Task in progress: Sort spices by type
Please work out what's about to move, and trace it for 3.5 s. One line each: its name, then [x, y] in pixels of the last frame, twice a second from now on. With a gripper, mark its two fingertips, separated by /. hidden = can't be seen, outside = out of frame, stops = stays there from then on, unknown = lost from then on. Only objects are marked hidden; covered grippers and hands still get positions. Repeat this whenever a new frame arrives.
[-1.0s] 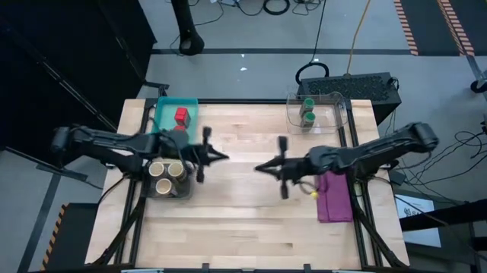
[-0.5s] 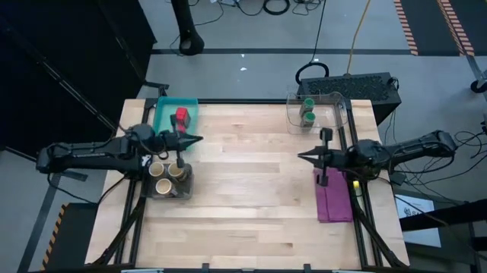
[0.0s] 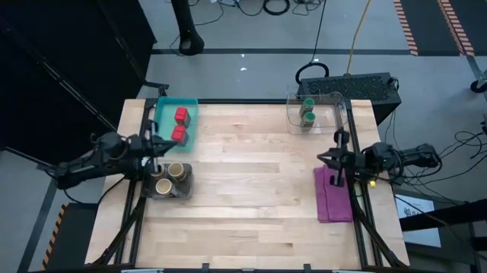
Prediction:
robot's left gripper: [177, 143]/[177, 143] [189, 141]/[189, 142] stops
robot's right gripper: [317, 156]/[317, 156] [312, 157]/[312, 157] [309, 150]/[309, 150] stops

